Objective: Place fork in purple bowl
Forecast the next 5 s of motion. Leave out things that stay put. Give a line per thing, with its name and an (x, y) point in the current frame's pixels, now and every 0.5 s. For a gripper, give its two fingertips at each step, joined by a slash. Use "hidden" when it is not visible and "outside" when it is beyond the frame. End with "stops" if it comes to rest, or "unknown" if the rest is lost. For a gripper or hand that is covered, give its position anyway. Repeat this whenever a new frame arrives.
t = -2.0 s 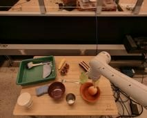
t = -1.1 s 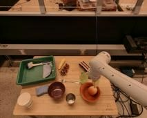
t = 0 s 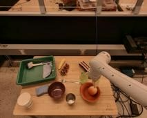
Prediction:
robot's right gripper: (95, 86)/(86, 75) (95, 86)/(86, 75) (91, 81)/(84, 70) (88, 78)/(83, 67) (83, 79)/(77, 68) (77, 79)/(73, 69) (74, 84)/(72, 73) (72, 85)/(70, 77) (72, 83)/(71, 80) (73, 82)/(72, 79) (73, 83)/(72, 73)

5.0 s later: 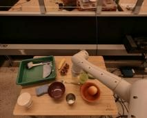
metal fork: (71, 83) (71, 83) (71, 83) (71, 83) (71, 83) (70, 80) (70, 74) (67, 77) (62, 82) (59, 86) (59, 87)
robot's right gripper: (73, 83)/(72, 73) (72, 86)/(70, 73) (71, 87)/(69, 74) (70, 86)/(69, 79) (70, 83)/(70, 82) (70, 79)/(70, 78) (70, 73)/(70, 72) (67, 76)/(66, 75) (63, 80)/(63, 79) (60, 84)/(59, 84) (61, 89)/(56, 83)

